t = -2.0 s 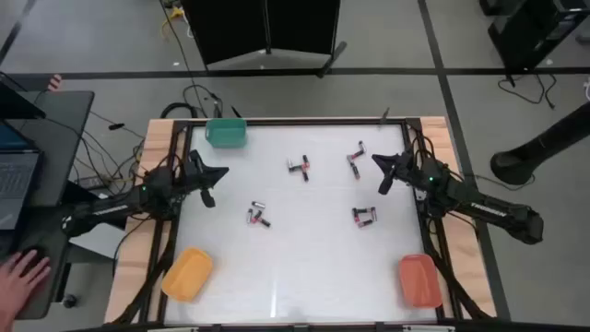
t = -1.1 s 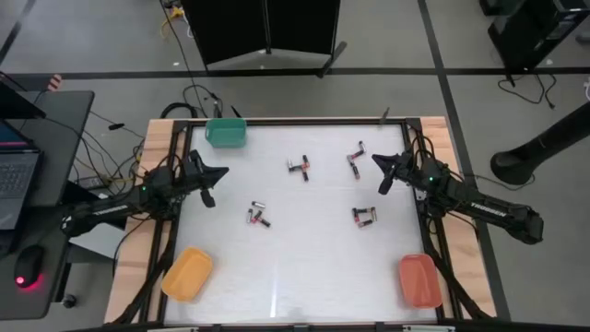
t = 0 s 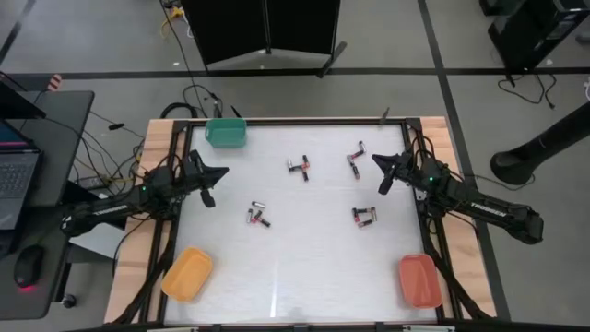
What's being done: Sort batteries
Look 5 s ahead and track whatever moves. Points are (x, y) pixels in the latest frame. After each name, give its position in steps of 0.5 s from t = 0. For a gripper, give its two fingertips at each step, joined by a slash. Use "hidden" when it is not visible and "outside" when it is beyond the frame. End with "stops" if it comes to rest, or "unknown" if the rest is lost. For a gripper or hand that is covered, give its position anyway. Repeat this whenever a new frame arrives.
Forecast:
robot's left gripper: (229, 170)/(230, 171) (229, 170)/(230, 171) (228, 168)/(229, 169) (227, 165)/(227, 166) (223, 164)/(223, 165) (248, 169)/(248, 170) (260, 185)/(260, 186) (260, 198)/(260, 204) (256, 201)/(256, 208) (257, 199)/(257, 206) (263, 196)/(263, 198)

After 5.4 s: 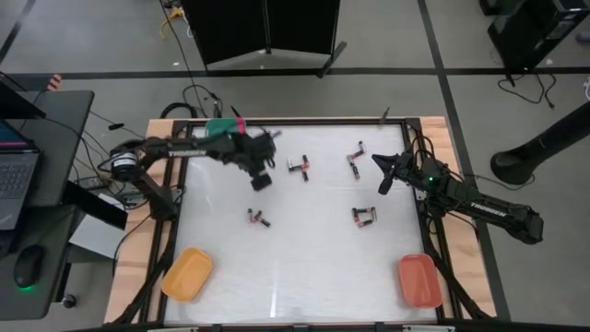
robot's left gripper: (258, 164)/(259, 166) (229, 134)/(231, 135) (228, 133)/(230, 134) (229, 131)/(234, 133) (235, 113)/(241, 117) (281, 140)/(284, 146) (281, 159)/(283, 167) stops
robot's right gripper: (371, 157)/(372, 156) (372, 156)/(372, 155) (372, 156)/(372, 155) (372, 156)/(372, 155) (372, 156)/(372, 155) (372, 156)/(372, 155) (372, 155)/(373, 154) (373, 152)/(374, 151) (369, 154)/(369, 154) (352, 158)/(353, 157) (320, 168)/(325, 163)

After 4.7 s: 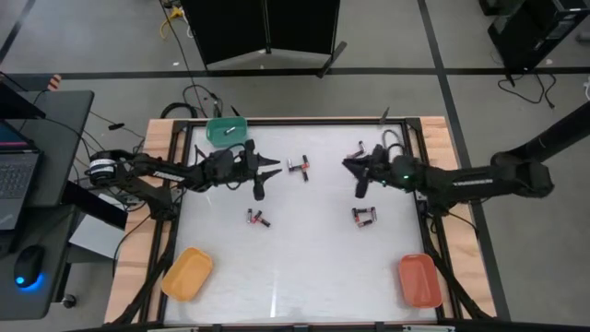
black and red battery: (306, 161) (306, 161) (306, 161) (308, 160) (312, 158) (318, 155) (325, 152) (332, 148) (338, 145) (345, 142) (353, 138)
robot's right gripper: (341, 163)/(342, 160) (306, 172)/(313, 165) (302, 178)/(311, 172) (305, 176)/(312, 171) (308, 179)/(311, 177) (322, 195)/(324, 192) (373, 258)/(376, 256) (420, 276)/(424, 275) (420, 272)/(424, 271) (414, 275)/(421, 272) (420, 278)/(427, 274)

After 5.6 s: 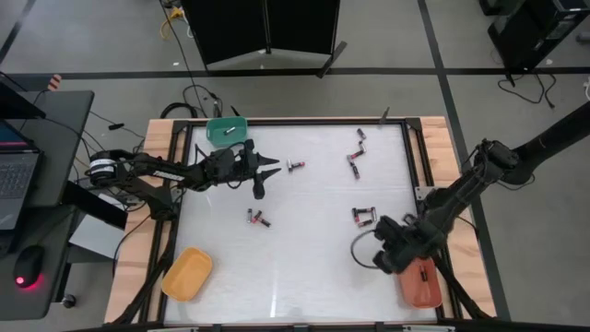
black and red battery: (361, 134) (365, 132) (369, 130) stops
black and copper battery: (365, 223) hidden hidden hidden hidden hidden hidden hidden hidden hidden (419, 274)
robot's left gripper: (280, 161)/(281, 169) (280, 161)/(281, 169) (279, 162)/(281, 170) (279, 162)/(281, 170) (279, 164)/(281, 171) (279, 164)/(280, 171) (279, 164)/(280, 171) (279, 164)/(280, 171) (279, 164)/(280, 171) (279, 164)/(280, 171) (280, 178)/(280, 185)
robot's right gripper: (386, 247)/(387, 244) (365, 225)/(367, 218) (363, 226)/(363, 216) (364, 228)/(364, 218) (364, 232)/(364, 223) (356, 234)/(356, 231) (369, 265)/(370, 262) (407, 282)/(409, 280) (408, 274)/(411, 274) (415, 281)/(426, 276) (396, 234)/(396, 233)

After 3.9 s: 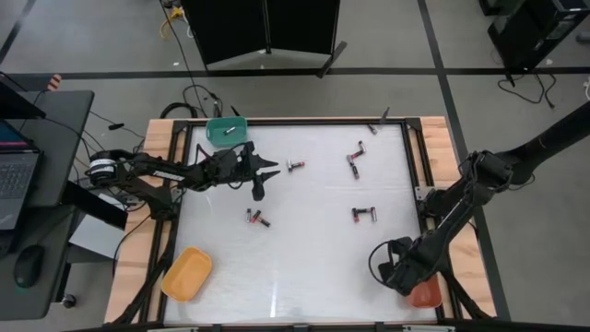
silver battery: (289, 166) (289, 166) (289, 166) (289, 166) (289, 166) hidden hidden hidden hidden (283, 167) (277, 168)
robot's left gripper: (279, 164)/(280, 171) (279, 164)/(280, 171) (281, 175)/(282, 182) (280, 171)/(281, 177) (294, 159)/(294, 160) (297, 159)/(298, 165) (299, 160)/(300, 169) (301, 159)/(302, 167) (300, 162)/(302, 167) (303, 162)/(303, 164) (297, 168)/(298, 171)
robot's right gripper: (408, 277)/(411, 276) (412, 282)/(422, 278) (406, 247)/(408, 245) (355, 206)/(355, 205) (342, 199)/(342, 198) (340, 200)/(340, 199) (337, 199)/(337, 198) (336, 198)/(336, 198) stops

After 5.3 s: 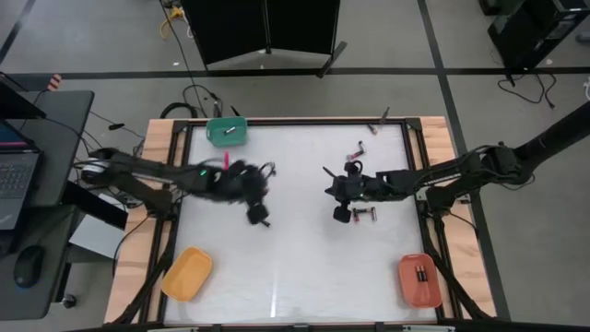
robot's left gripper: (263, 190)/(264, 192) (227, 245)/(229, 246) (200, 277)/(202, 278) (192, 272)/(194, 273) (192, 266)/(195, 267) (182, 262)/(195, 268) (210, 222)/(219, 226) (238, 201)/(246, 205) (241, 207)/(249, 210) (241, 211)/(249, 214) (240, 211)/(247, 215)
robot's right gripper: (325, 192)/(325, 191) (320, 179)/(320, 178) (319, 173)/(319, 173) (320, 174)/(320, 173) (320, 174)/(320, 173) (320, 174)/(320, 173) (320, 174)/(320, 173) (321, 174)/(321, 174) (321, 175)/(321, 174) (321, 175)/(321, 174) (320, 179)/(320, 179)

